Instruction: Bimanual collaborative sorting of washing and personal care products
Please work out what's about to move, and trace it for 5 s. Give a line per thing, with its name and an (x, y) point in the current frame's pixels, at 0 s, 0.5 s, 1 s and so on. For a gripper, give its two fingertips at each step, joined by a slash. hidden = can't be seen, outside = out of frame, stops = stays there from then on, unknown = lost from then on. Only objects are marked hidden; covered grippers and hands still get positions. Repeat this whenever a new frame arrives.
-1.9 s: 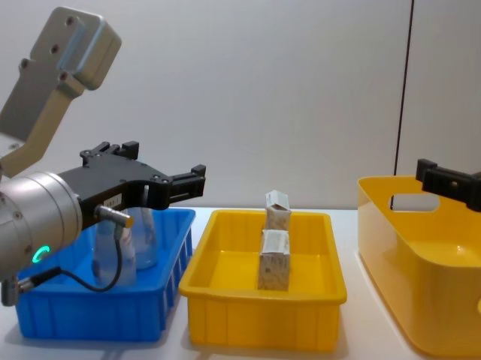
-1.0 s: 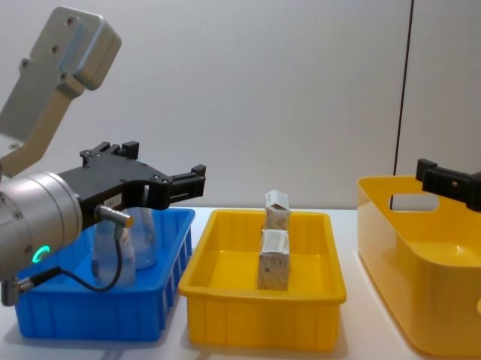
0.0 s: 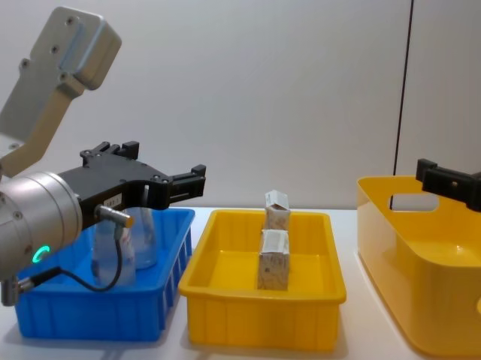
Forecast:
right gripper: (424, 171)/(479, 164) (408, 170)/(475, 162) (370, 175)/(439, 165) (332, 185)/(399, 177) (304, 195)/(369, 186) (279, 205)/(342, 195) (253, 214)/(316, 203) (243, 219)/(305, 209) (235, 228)/(296, 219) (241, 243)/(286, 237) (255, 236)/(283, 232)

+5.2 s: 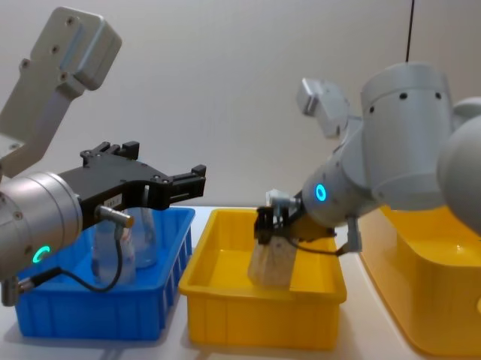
white soap box: (273, 254) (301, 203) (366, 164) (434, 195) (455, 270) (461, 292) stops
left gripper: (132, 150)/(199, 178) (132, 150)/(199, 178) (132, 150)/(199, 178) (132, 150)/(199, 178) (132, 150)/(199, 178) (118, 157)/(187, 182) (97, 168)/(166, 187) (75, 179)/(145, 192) (83, 193)/(136, 201) (96, 205)/(130, 209) (103, 203)/(125, 205)
right gripper: (262, 227)/(284, 224) (291, 168)/(313, 166) (355, 126)/(377, 124) (423, 134)/(452, 131) (440, 137)/(479, 133) (442, 132)/(479, 128) (441, 128)/(479, 124) (441, 124)/(479, 120) (443, 121)/(479, 117) (447, 119)/(479, 115) (447, 116)/(479, 113)

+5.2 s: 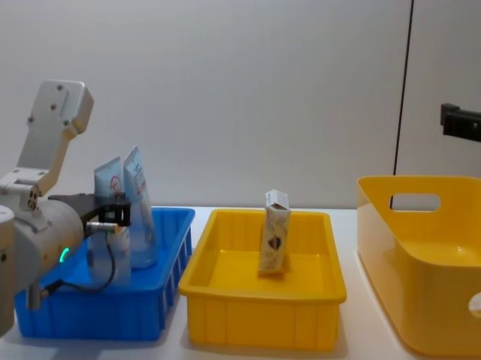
blue and white cleanser tube: (110, 223) (123, 182) (144, 141) (195, 106) (234, 87) (256, 82) (272, 79) (283, 77) (286, 82) (293, 85) (320, 86)
left gripper: (106, 202)/(123, 204) (115, 158)/(132, 159) (132, 115)/(150, 116) (185, 78)/(203, 80) (226, 55)/(243, 58) (251, 48)/(268, 51) (268, 43)/(286, 46) (280, 39)/(298, 42) (282, 37)/(303, 41) (272, 34)/(314, 42) (263, 30)/(325, 44)
right gripper: (447, 115)/(479, 112) (435, 119)/(479, 113) (417, 125)/(474, 117) (374, 143)/(437, 128) (339, 152)/(401, 131) (321, 146)/(376, 121) (309, 137)/(359, 110) (290, 132)/(335, 106) (274, 126)/(311, 107) (278, 120)/(307, 106) (307, 119)/(330, 107)

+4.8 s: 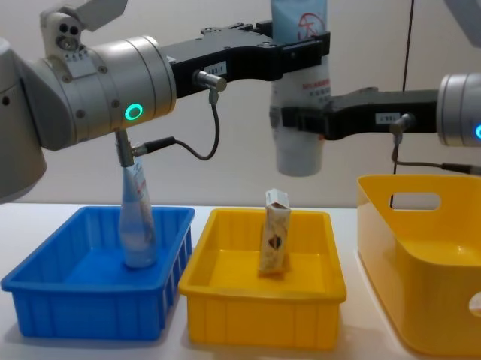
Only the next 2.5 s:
blue and white cleanser tube: (300, 84) (350, 90) (421, 115) (460, 200) (451, 233) (431, 251)
right gripper: (287, 117)/(311, 105) (337, 121)/(358, 111) (404, 141)/(425, 131) (447, 168)/(472, 150) (457, 163)/(479, 144) (458, 151)/(479, 132)

